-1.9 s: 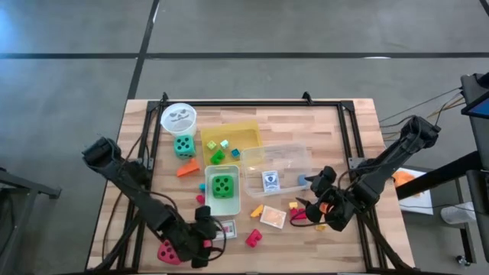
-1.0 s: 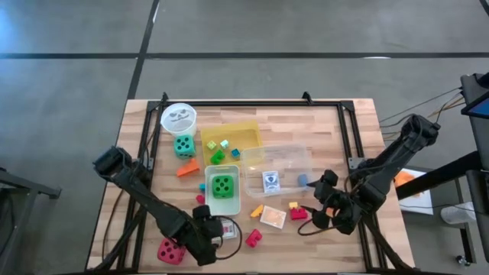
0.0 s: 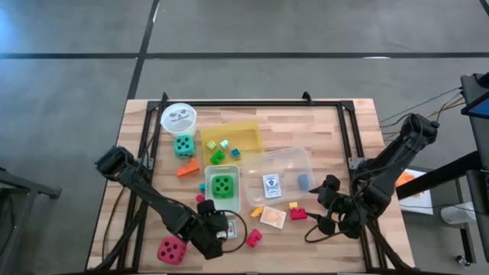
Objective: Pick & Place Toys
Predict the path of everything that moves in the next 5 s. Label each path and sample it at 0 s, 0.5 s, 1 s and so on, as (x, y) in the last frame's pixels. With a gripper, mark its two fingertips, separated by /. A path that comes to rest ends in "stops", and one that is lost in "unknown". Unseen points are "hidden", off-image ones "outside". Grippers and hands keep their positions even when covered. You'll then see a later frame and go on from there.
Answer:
white card deck: (225, 230) (225, 230) (225, 230) (225, 230) (225, 230) (225, 230) (225, 230) (226, 231) (226, 231) (228, 236) (230, 241)
pale green bin: (222, 190) (222, 190) (222, 189) (222, 186) (222, 185) (222, 184) (216, 183) (211, 182) (212, 183) (215, 187) (215, 187)
large green die: (222, 186) (222, 186) (222, 185) (222, 183) (222, 181) (222, 181) (214, 182) (207, 185) (209, 186) (210, 190) (211, 190)
robot's left gripper: (221, 221)/(224, 237) (222, 220)/(224, 236) (215, 216)/(220, 237) (218, 217)/(220, 236) (221, 221)/(223, 240) (220, 220)/(222, 239) (217, 224)/(219, 242) (216, 225)/(218, 244) (217, 227)/(218, 242) (219, 232)/(220, 245) (220, 236)/(221, 246)
robot's right gripper: (305, 213)/(309, 193) (305, 211)/(309, 190) (314, 221)/(316, 199) stops

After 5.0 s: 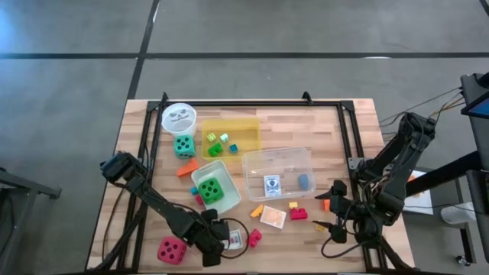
robot's left gripper: (220, 235)/(221, 246) (220, 236)/(221, 247) (230, 242)/(231, 253) (234, 243)/(236, 262) (235, 241)/(235, 262) (236, 238)/(237, 258) (235, 237)/(236, 257) (233, 239)/(233, 258) (233, 240)/(233, 256) (233, 242)/(234, 258) (234, 245)/(235, 261)

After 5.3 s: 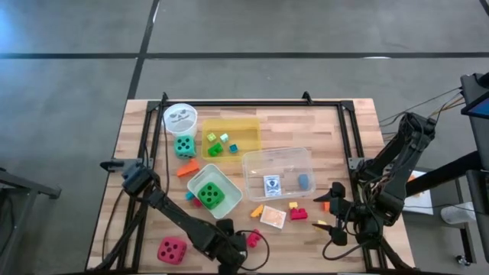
white card deck: (234, 247) (237, 243) (253, 219) (266, 198) (275, 182) (280, 175) (278, 182) (275, 189) (274, 185) (269, 183) hidden
robot's left gripper: (234, 241)/(235, 257) (237, 234)/(238, 251) (250, 210)/(252, 227) (268, 176)/(272, 193) (275, 160)/(279, 175) (280, 171)/(282, 185) (277, 181)/(278, 194) (276, 181)/(277, 194) (273, 180)/(275, 193) (271, 178)/(270, 192) (272, 177)/(263, 189)

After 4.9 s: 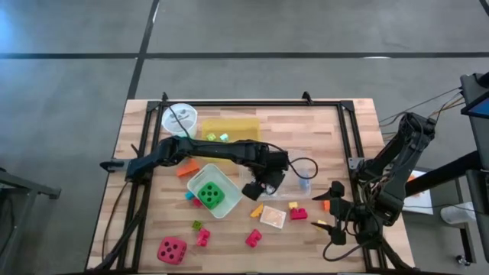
clear plastic bin: (274, 174) (276, 180) (277, 186) (278, 186) (276, 185) (271, 183) stops
blue card deck: (268, 186) (268, 191) (268, 195) (268, 195) (267, 194) (262, 194) stops
small yellow brick: (293, 205) (292, 212) (291, 219) stops
robot's left gripper: (271, 177)/(263, 189) (275, 186)/(261, 192) (276, 183)/(262, 189) (284, 179)/(270, 184) (279, 184)/(265, 189) (273, 185)/(259, 190) (271, 186)/(257, 191) (272, 184)/(257, 191) (273, 181)/(257, 187) (273, 179)/(257, 187) (263, 168)/(260, 188)

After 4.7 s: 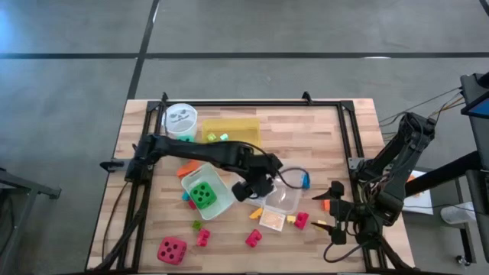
robot's left gripper: (274, 178)/(259, 190) (248, 180)/(245, 200) (216, 201)/(224, 216) (198, 196)/(200, 198) (181, 199)/(182, 199) (177, 193)/(177, 193) (181, 185)/(181, 185) (196, 180)/(196, 180) (202, 178)/(202, 178) (202, 187)/(202, 187) (208, 206)/(208, 206)
robot's right gripper: (311, 223)/(312, 200) (305, 213)/(309, 191) (298, 204)/(305, 183) (296, 200)/(303, 180) (295, 201)/(301, 185) (295, 199)/(295, 199) (296, 201)/(296, 201) (296, 211)/(296, 210) (293, 213)/(293, 212) (291, 205)/(292, 205) (299, 203)/(299, 203)

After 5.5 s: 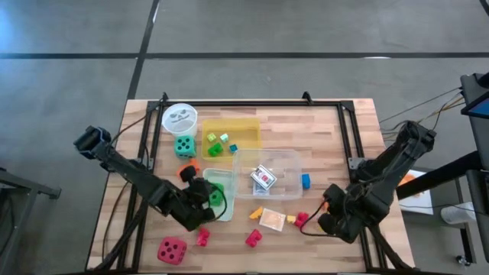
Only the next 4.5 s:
orange block: (329, 205) (329, 205) (329, 205) hidden hidden hidden hidden hidden (296, 171) (277, 153)
robot's left gripper: (215, 188)/(215, 188) (214, 171)/(217, 177) (213, 167)/(220, 179) (213, 166)/(220, 179) (213, 166)/(220, 179) (213, 166)/(220, 179) (213, 165)/(220, 179) (225, 168)/(230, 183) (239, 166)/(245, 182) (242, 155)/(249, 172)
robot's right gripper: (329, 208)/(329, 208) (329, 212)/(338, 204) (324, 205)/(340, 198) (320, 204)/(333, 198) (324, 203)/(329, 200) (323, 204)/(327, 202) (318, 198)/(321, 195) (307, 199)/(309, 196) (296, 171)/(299, 168) (277, 140)/(281, 138)

